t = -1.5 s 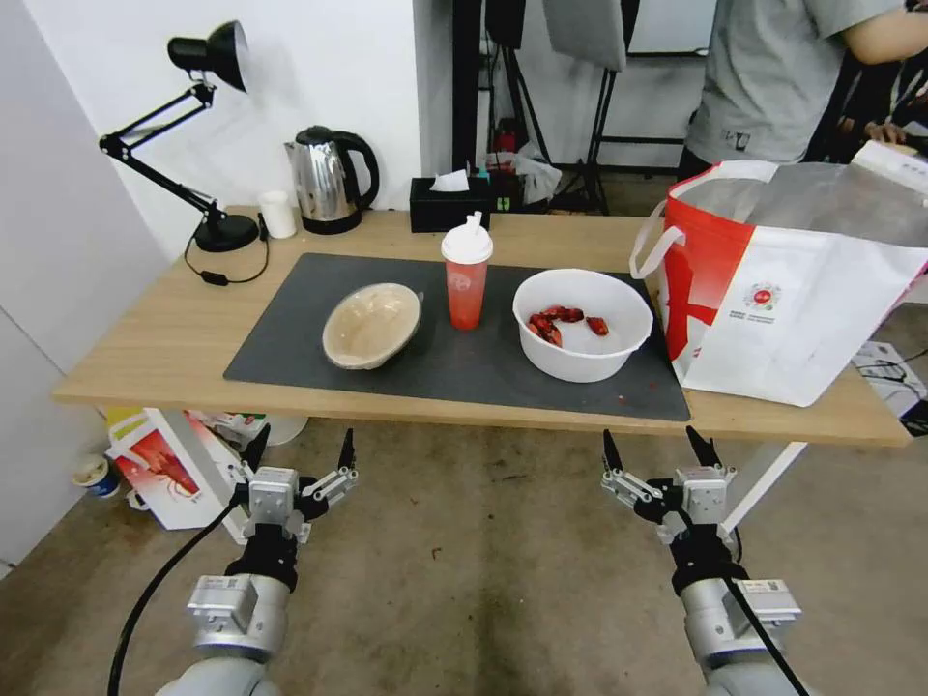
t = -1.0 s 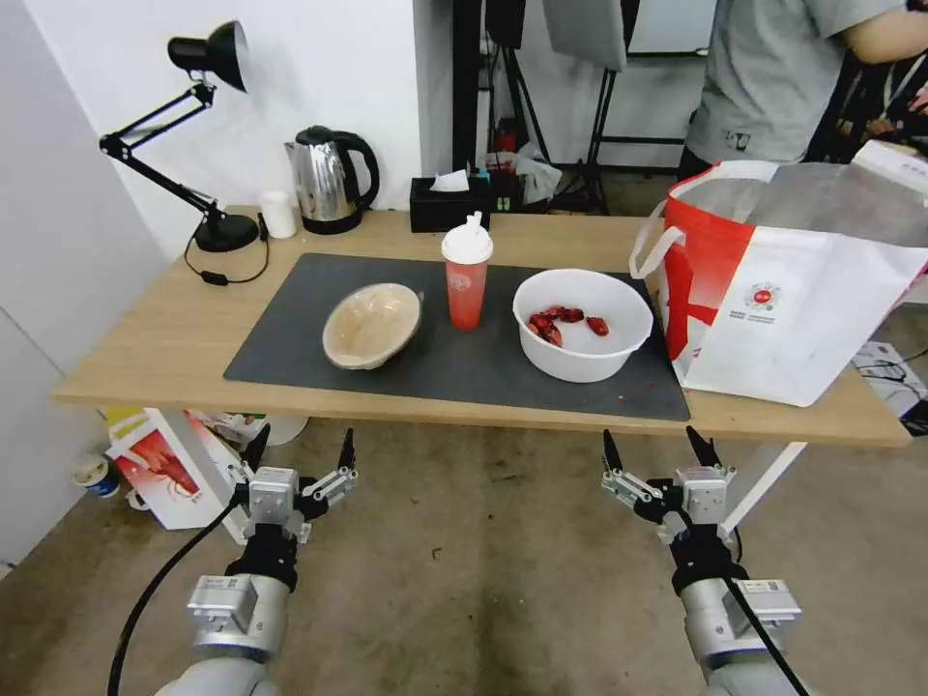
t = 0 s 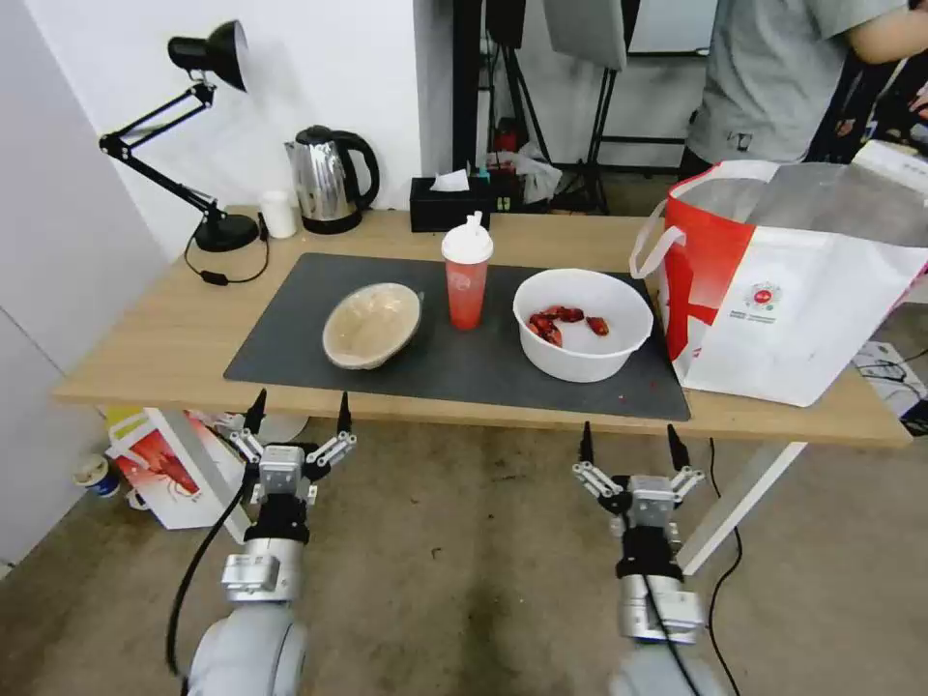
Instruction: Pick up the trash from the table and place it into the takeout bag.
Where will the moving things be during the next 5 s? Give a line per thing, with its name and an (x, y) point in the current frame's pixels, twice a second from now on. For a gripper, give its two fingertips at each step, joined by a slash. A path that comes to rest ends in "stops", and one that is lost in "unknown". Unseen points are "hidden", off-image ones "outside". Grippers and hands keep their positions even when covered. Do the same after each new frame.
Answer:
robot's left gripper: (267, 388)/(344, 391) (265, 366)/(344, 369) (232, 366)/(324, 375) (222, 363)/(320, 372) (233, 367)/(328, 376) (231, 366)/(327, 375) (229, 367)/(326, 375) (228, 367)/(326, 375) (240, 365)/(338, 375) (265, 367)/(362, 379) (264, 370)/(363, 383)
robot's right gripper: (662, 426)/(583, 422) (654, 425)/(572, 421) (680, 398)/(586, 401) (695, 381)/(596, 391) (675, 357)/(587, 385) (672, 304)/(591, 348) (640, 281)/(575, 339) (628, 292)/(574, 355) (631, 307)/(594, 374) (642, 295)/(613, 363) (588, 282)/(567, 350)

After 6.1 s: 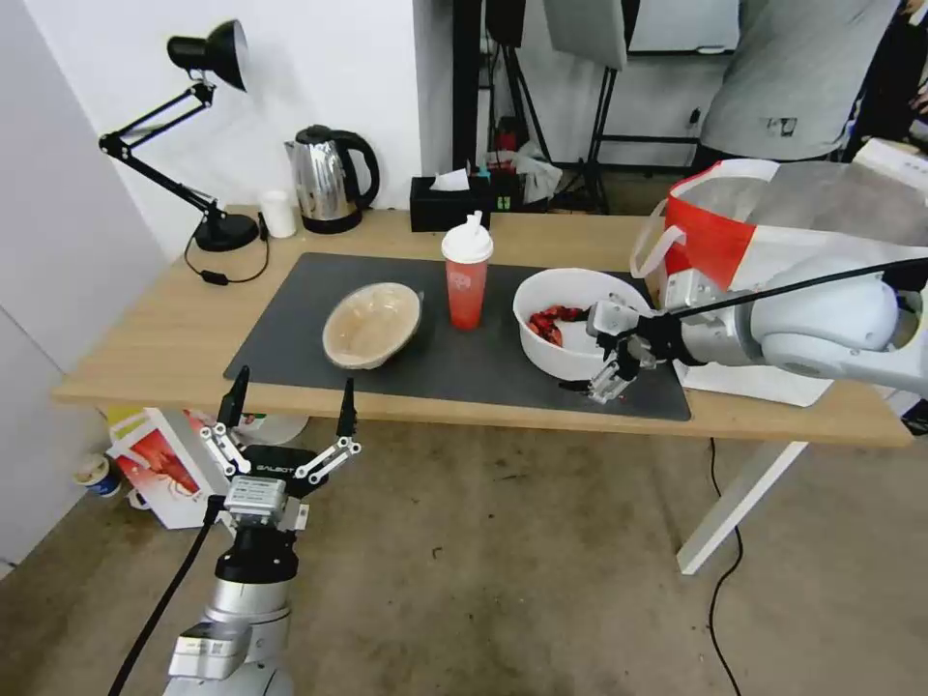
white plastic bowl with red scraps: (583, 323) (583, 323) (583, 323) (583, 323) (583, 323) (582, 323) (581, 323) (586, 336) (584, 344) (574, 326) (582, 294)
robot's right gripper: (577, 320)/(561, 384) (578, 328)/(562, 389) (579, 337)/(563, 395) (572, 337)/(555, 393) (570, 353)/(554, 405) (573, 360)/(557, 410) (566, 352)/(556, 381) (566, 375)/(565, 376) (567, 381)/(567, 381) (554, 352)/(554, 352) (558, 321)/(558, 322)

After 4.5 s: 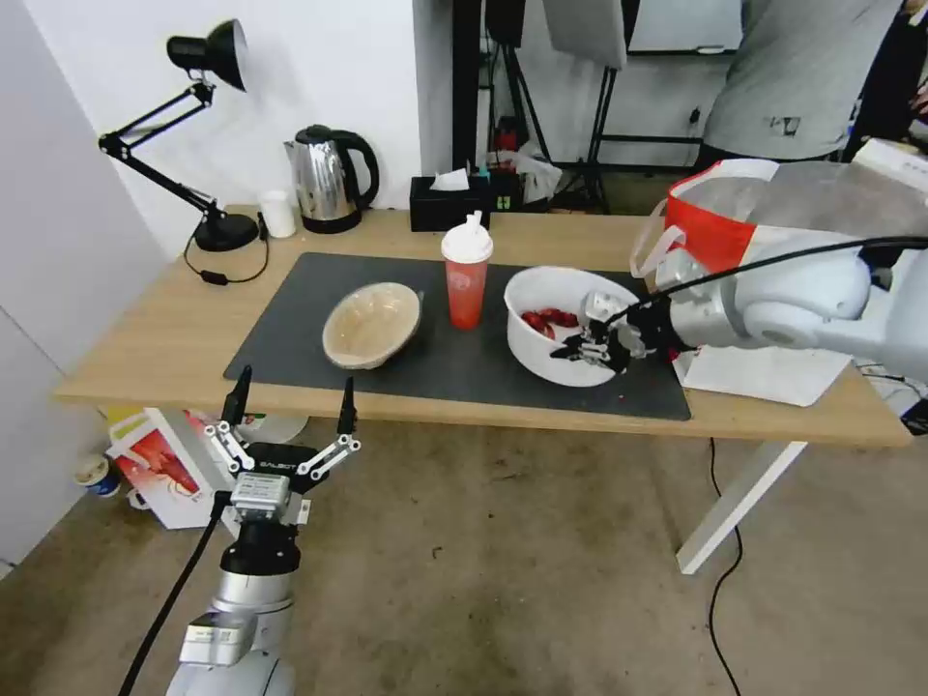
white plastic bowl with red scraps: (574, 326) (582, 294) (590, 262) (599, 222) (612, 178) (657, 142) (716, 123) (766, 125) (797, 129) (822, 140) (824, 172)
robot's left gripper: (253, 369)/(349, 381) (263, 370)/(355, 382) (275, 377)/(364, 390) (287, 381)/(374, 396) (285, 385)/(371, 400) stops
robot's right gripper: (554, 352)/(554, 352) (558, 321)/(558, 322) (572, 291)/(572, 291) (573, 255)/(573, 256) (584, 208)/(584, 209) (642, 162)/(641, 163) (708, 148)/(707, 148) (751, 144)/(751, 144) (783, 154)/(783, 154) (804, 166)/(804, 166) (811, 158)/(801, 173)

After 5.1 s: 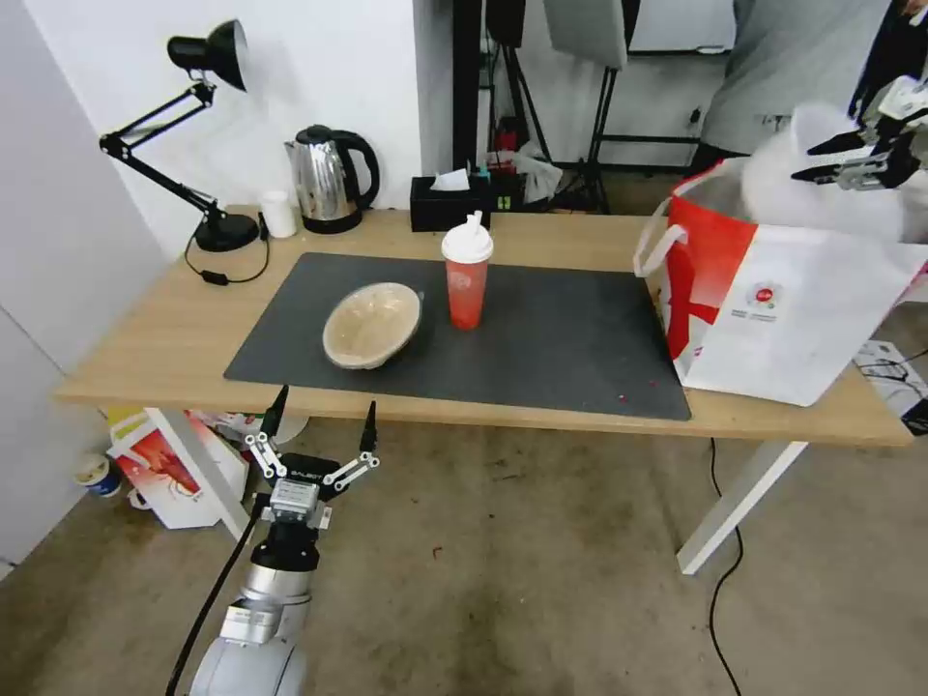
robot's left gripper: (289, 388)/(372, 404) (288, 387)/(371, 403) (287, 386)/(370, 402) (290, 384)/(373, 398) (287, 380)/(370, 394) (291, 378)/(374, 390) (293, 371)/(376, 381) (291, 368)/(374, 377) (281, 368)/(363, 375) (259, 372)/(344, 379) (259, 374)/(345, 380)
robot's right gripper: (813, 153)/(797, 177) (825, 137)/(787, 195) (807, 130)/(764, 196) (670, 111)/(617, 179) (683, 122)/(612, 188) (731, 171)/(641, 219) (761, 221)/(665, 247) (783, 249)/(679, 265) (784, 331)/(672, 335) (768, 361)/(651, 366) (738, 412)/(623, 416)

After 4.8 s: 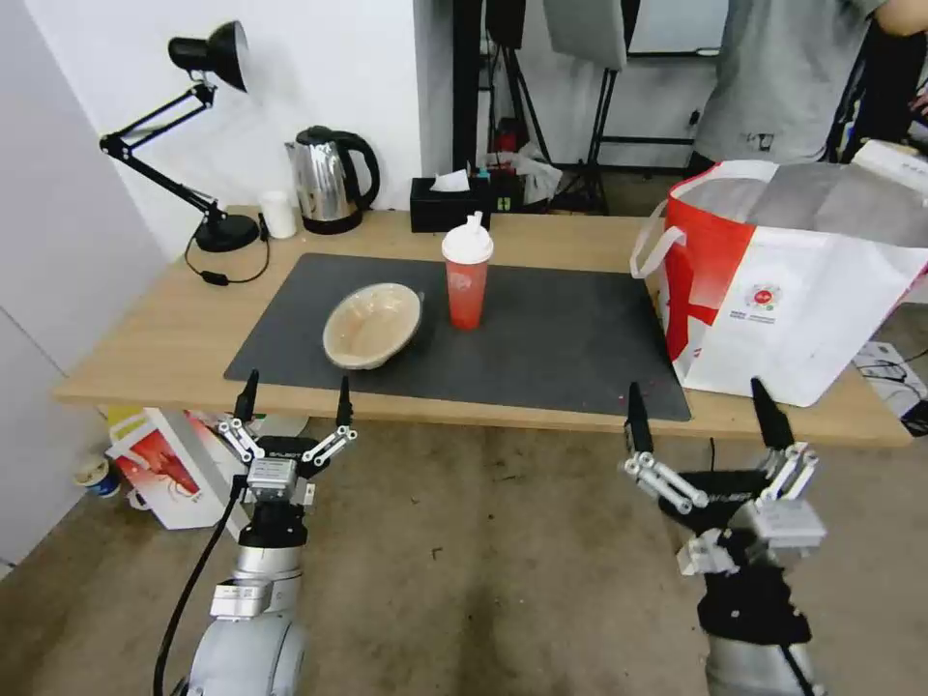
robot's left gripper: (259, 373)/(345, 379) (260, 374)/(345, 380) (258, 375)/(343, 381) (254, 377)/(341, 382) (277, 382)/(362, 390) (286, 383)/(372, 391) stops
robot's right gripper: (748, 384)/(631, 390) (738, 424)/(623, 427) (736, 434)/(621, 435) (729, 426)/(614, 431) (639, 360)/(553, 388) (633, 304)/(553, 336) (611, 291)/(540, 317) (556, 286)/(496, 304) (525, 283)/(468, 300) (513, 278)/(457, 293) (510, 276)/(456, 288)

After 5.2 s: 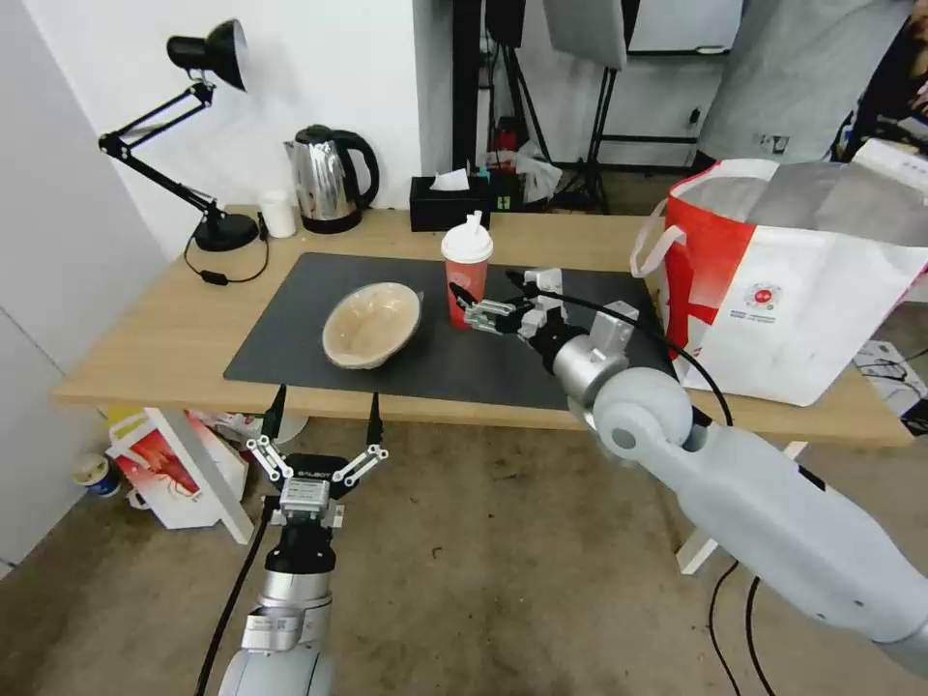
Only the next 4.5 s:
red cup with white lid: (465, 274) (465, 274) (465, 274) (465, 274) (465, 274) (467, 272) (473, 270) (486, 266) (540, 262) (603, 249)
robot's left gripper: (286, 387)/(374, 396) (276, 391)/(366, 398) (277, 392)/(367, 400) (273, 391)/(364, 398) (271, 393)/(362, 399) (269, 390)/(361, 397) (265, 387)/(358, 394) (259, 381)/(353, 388) (258, 379)/(351, 385) (279, 377)/(367, 385)
robot's right gripper: (504, 271)/(450, 283) (499, 269)/(447, 279) (503, 270)/(453, 278) (498, 265)/(449, 273) (494, 268)/(446, 274) (491, 269)/(446, 275) (476, 268)/(453, 272) (483, 267)/(476, 268) (546, 263)/(544, 264) (600, 269)/(597, 270)

